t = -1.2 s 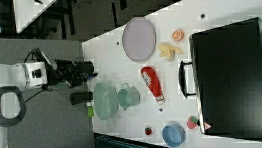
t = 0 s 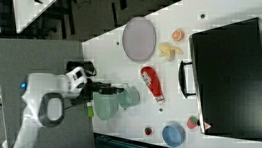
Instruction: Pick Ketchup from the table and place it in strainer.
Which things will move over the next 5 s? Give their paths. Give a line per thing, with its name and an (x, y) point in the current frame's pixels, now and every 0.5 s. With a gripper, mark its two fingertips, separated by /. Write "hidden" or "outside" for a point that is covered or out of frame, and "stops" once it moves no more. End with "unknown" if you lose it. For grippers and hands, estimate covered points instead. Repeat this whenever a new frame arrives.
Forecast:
red ketchup bottle: (152, 84) (152, 84) (152, 84) (153, 83) (151, 83) (143, 84) (124, 90) (106, 96) (94, 101) (96, 103) (101, 103)
black robot gripper: (124, 90)/(112, 85) (135, 83)/(126, 81) (145, 81)/(138, 80) (155, 83)/(148, 82) (157, 82)/(151, 82) (148, 84)/(142, 83) (129, 90)/(123, 90) (110, 97)/(105, 96) (97, 102)/(92, 101) (99, 105)/(95, 104) (103, 106)/(98, 104)

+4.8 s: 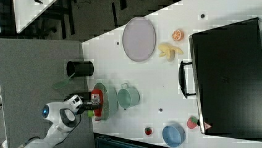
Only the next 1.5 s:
red ketchup bottle: (97, 103) (106, 101) stops
black robot gripper: (101, 107)/(96, 105) (105, 104)/(99, 103) (94, 99)/(88, 94) (81, 96)/(76, 86)

